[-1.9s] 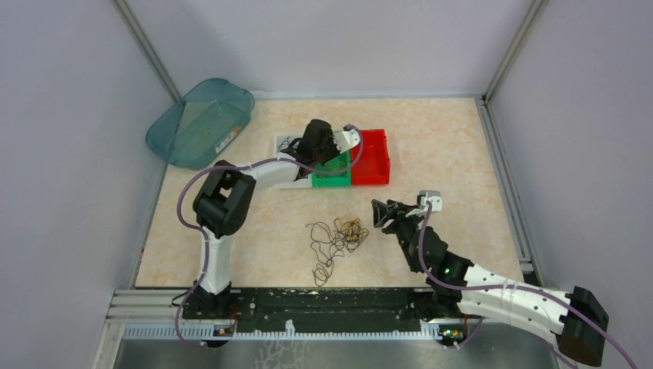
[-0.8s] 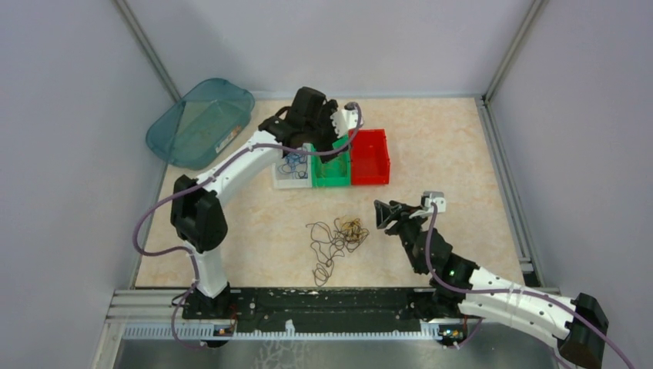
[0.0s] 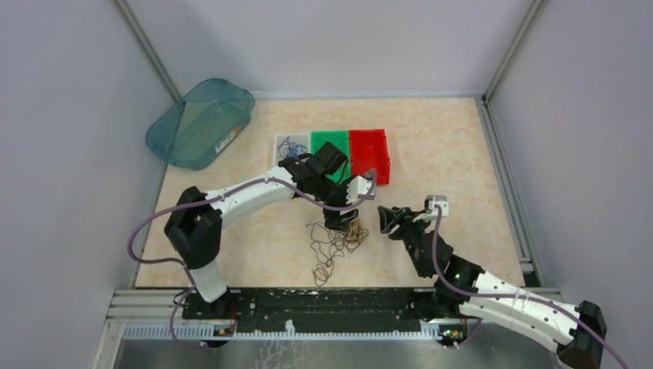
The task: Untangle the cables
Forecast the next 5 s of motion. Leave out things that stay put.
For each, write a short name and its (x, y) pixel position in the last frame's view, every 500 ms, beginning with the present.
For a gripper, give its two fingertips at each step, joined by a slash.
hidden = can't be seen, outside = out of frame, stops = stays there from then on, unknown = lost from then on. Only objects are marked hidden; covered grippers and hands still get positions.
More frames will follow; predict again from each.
yellow cable: (351, 230) (351, 230) (351, 230) (350, 227) (349, 223) (350, 209) (346, 186) (349, 166) (321, 150) (346, 152) (351, 161)
robot's left gripper: (351, 210)/(350, 232) (357, 217)/(355, 228) (355, 218)/(355, 218) (349, 207)/(349, 207) (349, 200)/(349, 200) (353, 199)/(353, 199) (348, 166)/(348, 166) (343, 122)/(343, 122) (310, 69)/(310, 69) (332, 85)/(332, 85) (346, 100)/(346, 100)
robot's right gripper: (380, 206)/(393, 207) (382, 207)/(395, 208) (385, 207)/(396, 207) (378, 207)/(394, 207) (348, 211)/(367, 204) (336, 203)/(354, 196) (338, 205)/(354, 199) (343, 212)/(359, 207) (348, 219)/(363, 215) (352, 213)/(367, 209) (358, 211)/(374, 208)

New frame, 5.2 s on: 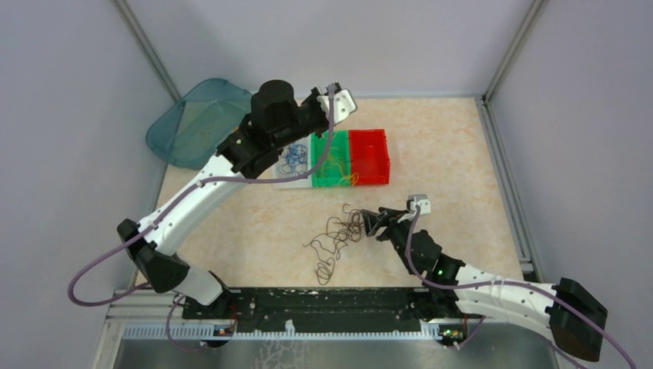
yellow cable: (343, 168) (348, 138) (344, 134) (339, 153) (336, 155) (334, 153) (332, 159) stops
robot's left gripper: (344, 102)/(344, 102) (333, 105)/(333, 105) (334, 77)/(334, 77) (331, 98)/(331, 98) (319, 93)/(319, 93) (315, 100)/(315, 100) (335, 120)/(335, 120) (343, 141)/(343, 141) (338, 139)/(341, 148) (331, 129)/(340, 154) (325, 142)/(330, 171)
robot's right gripper: (363, 209)/(379, 207) (369, 208)/(386, 207) (370, 209)/(387, 208) (369, 209)/(386, 208) (369, 209)/(386, 208) (368, 209)/(385, 208) (370, 208)/(387, 207) (375, 208)/(392, 208) stops

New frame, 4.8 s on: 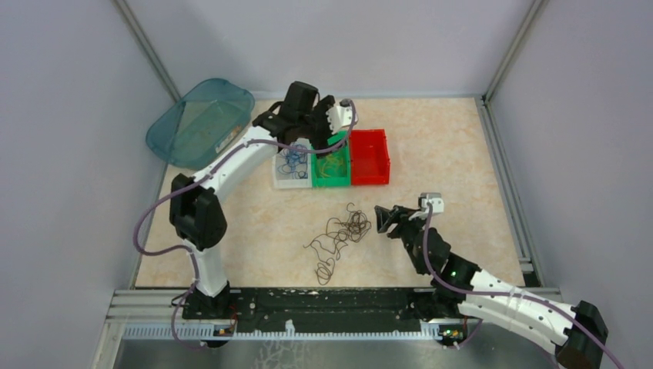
brown cable: (345, 227) (345, 227) (345, 227) (344, 224) (342, 216) (341, 208) (339, 203) (338, 200) (339, 186) (331, 160) (307, 142)
robot's left gripper: (331, 122)/(339, 150) (315, 214)/(313, 238) (319, 226)/(317, 247) (316, 235)/(316, 249) (327, 207)/(327, 207) (338, 170)/(338, 170) (339, 159)/(339, 159) (336, 139)/(336, 139) (335, 111)/(335, 111) (296, 24)/(296, 24) outside
robot's right gripper: (377, 206)/(394, 205) (373, 208)/(390, 207) (375, 208)/(392, 207) (372, 210)/(389, 209) (364, 209)/(382, 206) (338, 198)/(356, 187) (322, 188)/(336, 176) (324, 189)/(330, 185) (333, 205)/(340, 201) (339, 215)/(347, 212) (347, 221)/(352, 219)

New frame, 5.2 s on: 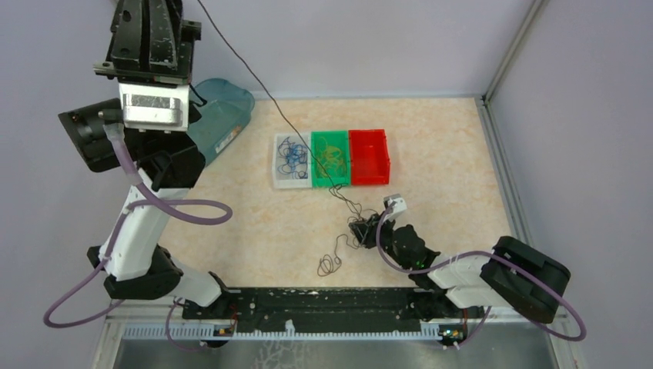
brown cable: (296, 133) (296, 143) (317, 154) (319, 156) (301, 144) (279, 146) (258, 158) (273, 159) (311, 153) (314, 177) (318, 196)
brown cable: (341, 246) (339, 244) (333, 242) (331, 236) (329, 235) (324, 239) (328, 245) (332, 247) (329, 248) (336, 241) (338, 237)
robot's left gripper: outside outside (251, 8)/(251, 8) (290, 19)/(290, 19) outside outside outside outside outside outside (304, 155)/(304, 155)
robot's right gripper: (351, 223)/(355, 221) (355, 224)/(362, 223) (333, 208)/(349, 198) (330, 204)/(346, 191) (319, 211)/(333, 201) (303, 217)/(317, 209) (327, 228)/(341, 222) (347, 209)/(366, 202) (323, 224)/(335, 205) (316, 218)/(316, 218) (326, 171)/(326, 171)

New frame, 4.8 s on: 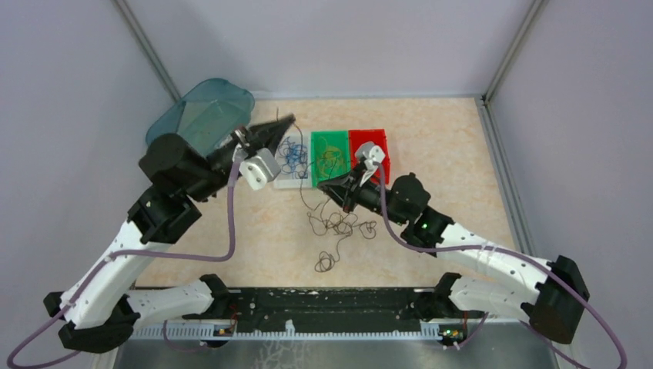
brown cable: (316, 194) (321, 201) (325, 207) (320, 206) (316, 200) (309, 171) (322, 158) (343, 142) (373, 138) (368, 145) (368, 152)
brown cable: (340, 236) (335, 237) (330, 238) (327, 239) (325, 239) (317, 235) (314, 239) stops
robot's left gripper: (294, 114)/(294, 114) (318, 189)/(318, 190) (324, 187)/(326, 192) (323, 177)/(323, 177) (319, 162)/(319, 162) (309, 131)/(309, 131) (316, 115)/(316, 115) (351, 120)/(351, 120) (384, 124)/(384, 124) (372, 128)/(372, 128) (375, 132)/(375, 133)
robot's right gripper: (318, 183)/(318, 183) (328, 159)/(328, 158) (316, 164)/(317, 164) (306, 168)/(306, 167) (315, 177)/(322, 162) (333, 193)/(345, 178) (332, 183)/(349, 175) (404, 175)/(424, 180) (411, 172)/(429, 178) (408, 169)/(423, 174) (405, 172)/(418, 176)

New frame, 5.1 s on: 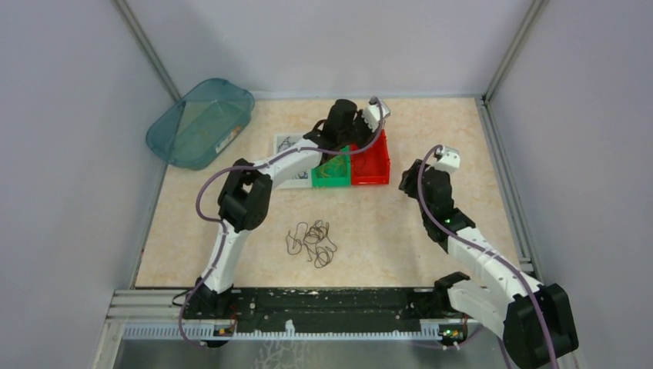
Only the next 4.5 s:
robot's left gripper: (377, 134)/(378, 135) (371, 145)/(371, 145) (370, 150)/(373, 153) (366, 138)/(377, 161) (337, 106)/(349, 133) (297, 187)/(302, 210) (299, 214)/(303, 234) (300, 225)/(300, 225) (317, 207)/(317, 207) (316, 205)/(316, 205)
robot's right gripper: (405, 172)/(418, 176) (407, 175)/(420, 179) (408, 176)/(420, 180) (408, 175)/(420, 179) (387, 176)/(409, 179) (357, 190)/(376, 187) (362, 189)/(381, 187) (363, 191)/(382, 189) (328, 211)/(344, 195) (306, 214)/(322, 195)

